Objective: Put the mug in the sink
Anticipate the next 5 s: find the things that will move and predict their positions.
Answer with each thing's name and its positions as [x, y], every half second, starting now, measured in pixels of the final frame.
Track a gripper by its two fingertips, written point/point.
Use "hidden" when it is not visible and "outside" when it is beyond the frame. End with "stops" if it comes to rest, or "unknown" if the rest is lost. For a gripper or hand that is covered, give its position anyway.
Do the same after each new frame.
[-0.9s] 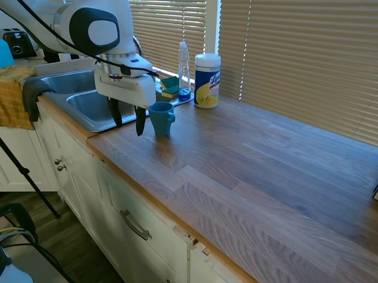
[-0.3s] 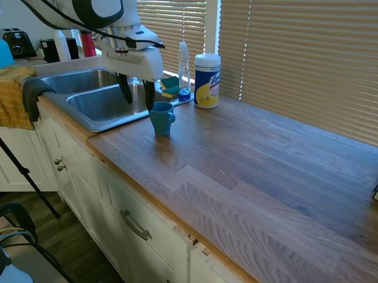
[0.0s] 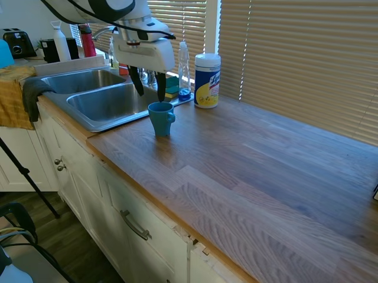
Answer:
teal mug: [162, 119] [163, 118] [165, 116] [165, 115] [158, 109] [147, 97] [136, 86] [112, 83] [124, 102] [130, 117] hidden
robot gripper: [142, 96]/[161, 102] [160, 104]/[178, 112] [168, 112]/[186, 121] [168, 115]/[182, 123] [162, 110]/[172, 115] [152, 99]/[159, 102] [142, 88]/[146, 90] [118, 84]/[122, 86] [129, 103]/[133, 104] [136, 117]/[139, 119] [139, 120]/[142, 122]

